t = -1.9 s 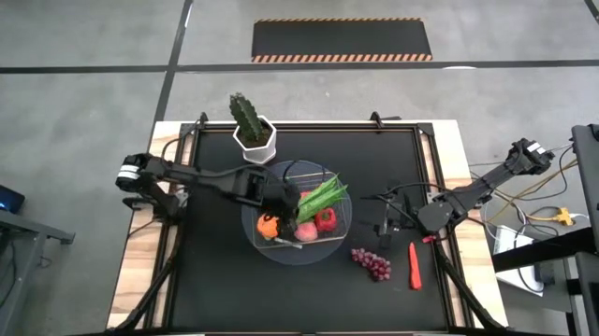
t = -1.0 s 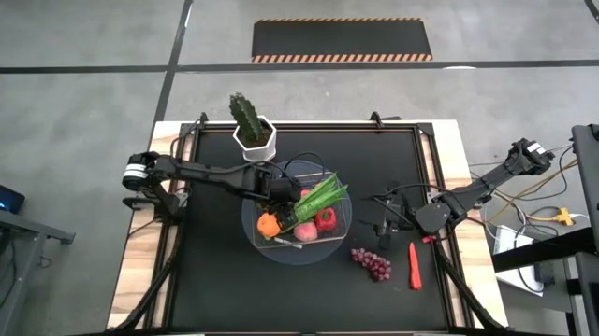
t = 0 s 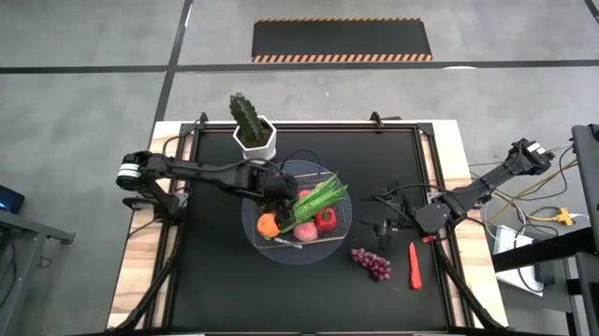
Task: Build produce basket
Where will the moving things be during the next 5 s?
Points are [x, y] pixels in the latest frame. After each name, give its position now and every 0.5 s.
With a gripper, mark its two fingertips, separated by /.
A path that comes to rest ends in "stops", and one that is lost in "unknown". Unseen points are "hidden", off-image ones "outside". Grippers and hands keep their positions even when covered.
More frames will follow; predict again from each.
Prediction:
purple grape bunch: [372, 263] [372, 263] [372, 263] [372, 263] [372, 263] [369, 267] [353, 271] [316, 232] [314, 225] [316, 217] [312, 223]
left gripper: [281, 228]/[291, 205] [292, 229]/[297, 205] [292, 235]/[296, 211] [291, 238]/[293, 214] [287, 243]/[288, 220] [281, 250]/[280, 224] [280, 252]/[277, 219] [275, 243]/[266, 207] [271, 239]/[262, 205] stops
right gripper: [358, 223]/[358, 220] [363, 253]/[355, 240] [370, 270]/[363, 247] [369, 272]/[371, 251] [368, 270]/[373, 255] [366, 272]/[370, 260] [351, 275]/[353, 263] [314, 239]/[314, 227] [314, 229]/[314, 216] [315, 223]/[315, 210] [316, 227]/[316, 205]

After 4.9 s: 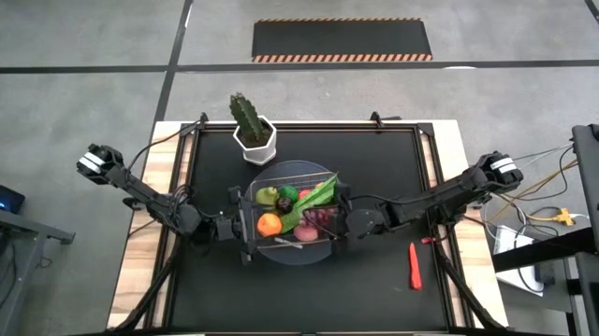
purple grape bunch: [314, 220] [301, 232] stops
orange-red carrot: [414, 267] [414, 267] [414, 267] [414, 267] [414, 267] [414, 267] [410, 267] [401, 264] [382, 245] [358, 221] [339, 213]
left gripper: [271, 238]/[262, 204] [271, 238]/[262, 204] [271, 238]/[263, 204] [272, 236]/[264, 204] [276, 229]/[268, 199] stops
right gripper: [315, 227]/[315, 206] [317, 227]/[319, 200] [330, 227]/[332, 200] [357, 238]/[357, 213] [385, 261]/[399, 241] [398, 268]/[415, 252] [403, 269]/[415, 260] [397, 266]/[406, 259] [378, 247]/[386, 240] [354, 223]/[361, 215] [332, 212]/[338, 205]

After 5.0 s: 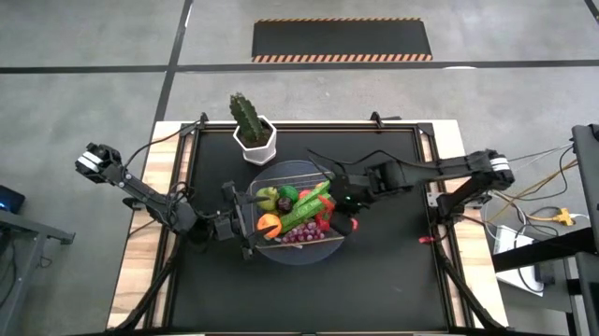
orange-red carrot: [339, 213] [329, 202] [318, 192] [316, 187] stops
left gripper: [277, 226]/[269, 198] [277, 224]/[269, 197] [277, 222]/[269, 195] [275, 220]/[266, 193] [262, 223]/[256, 200] [240, 218]/[240, 208] [236, 203]/[236, 201] [230, 199]/[230, 197] [231, 202]/[231, 200] stops
right gripper: [332, 212]/[338, 205] [324, 204]/[325, 197] [315, 196]/[311, 189] [316, 194]/[308, 185] [322, 198]/[313, 184] [335, 204]/[334, 193] [358, 190]/[358, 188] [378, 194]/[378, 191] [383, 189]/[383, 188] [382, 182]/[382, 180] [381, 177]/[381, 175]

